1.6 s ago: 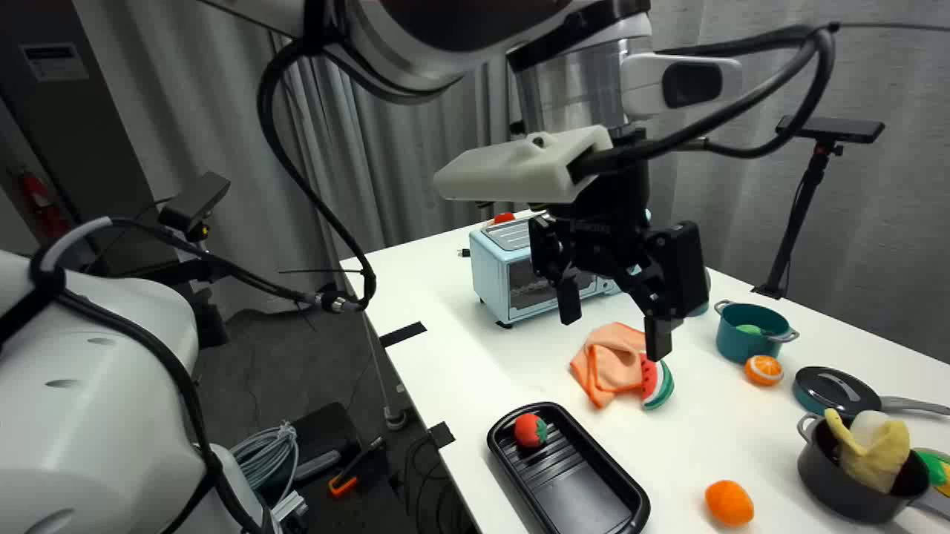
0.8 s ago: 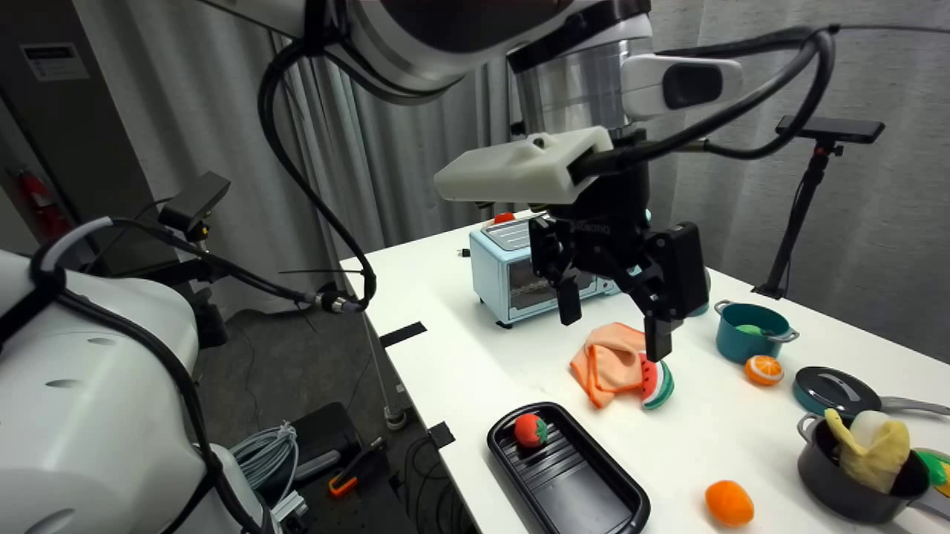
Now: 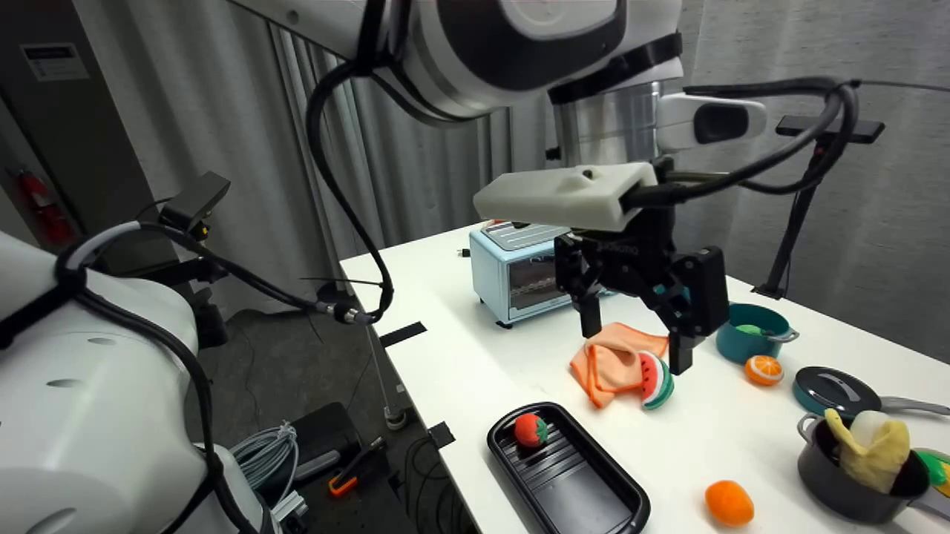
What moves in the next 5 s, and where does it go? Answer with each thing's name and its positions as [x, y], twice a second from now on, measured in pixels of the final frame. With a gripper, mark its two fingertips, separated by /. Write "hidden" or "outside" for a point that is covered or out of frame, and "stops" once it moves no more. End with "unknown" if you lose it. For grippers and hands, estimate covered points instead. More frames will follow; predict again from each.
whole orange plush fruit: [729, 503] [729, 503] [729, 503] [729, 503] [729, 503] [727, 500] [723, 495] [729, 486] [769, 449] [812, 426] [845, 432]
gripper: [682, 367]/[599, 336] [739, 396]/[658, 359] [755, 430]/[688, 382] [760, 478]/[698, 424] [749, 509]/[691, 453] [749, 520]/[693, 465] [749, 517]/[704, 472] [741, 503]/[725, 487] [782, 466]/[772, 458] [836, 414]/[825, 406] [866, 443]/[855, 435]

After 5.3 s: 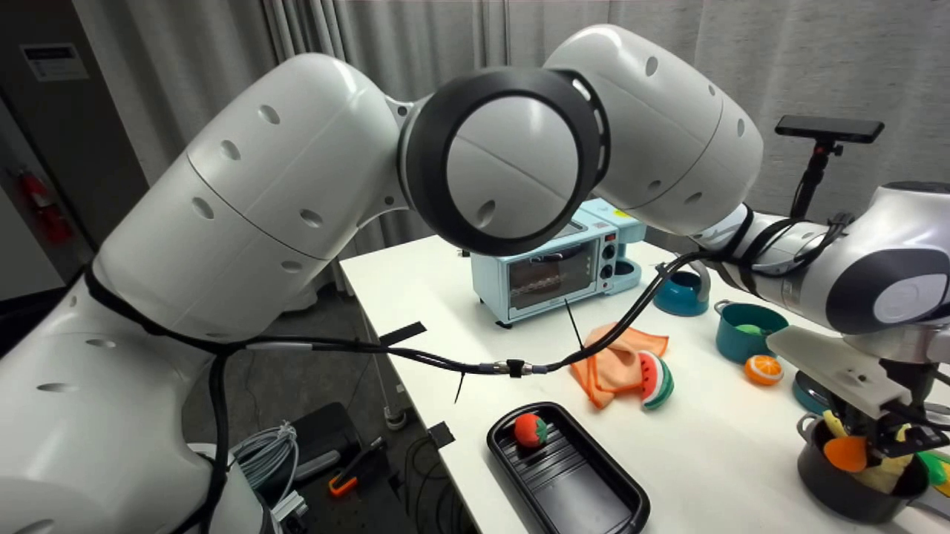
whole orange plush fruit: [849, 452] [863, 459] stops
gripper: [870, 466]/[859, 458] [896, 479]/[861, 452] outside/[876, 425] outside/[903, 382] [894, 363]/[831, 323] [780, 350]/[728, 315] [698, 364]/[653, 333] [685, 377]/[641, 348] [699, 401]/[653, 372] [704, 405]/[660, 377] [680, 395]/[663, 383]

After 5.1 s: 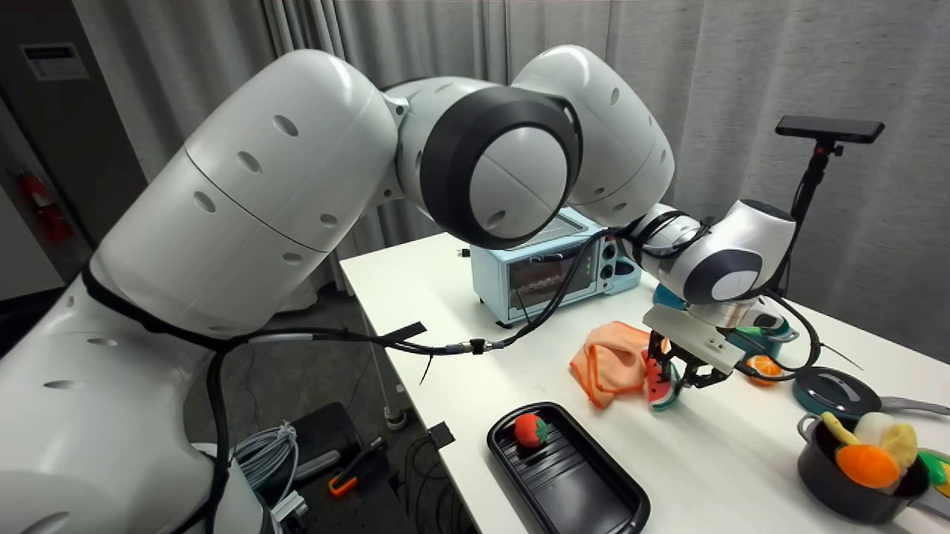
plush watermelon slice: [663, 381] [671, 380] [673, 372] [643, 369] [613, 400] [604, 453] [602, 489] [593, 496] stops
gripper: [678, 394]/[664, 384] [685, 398]/[682, 395] [686, 380]/[682, 378] [660, 364]/[656, 362] [625, 406]/[621, 404] [617, 455]/[613, 452] [619, 474]/[609, 468] [637, 443]/[594, 420] [658, 405]/[599, 375] [675, 362]/[614, 333] [686, 335]/[622, 310]

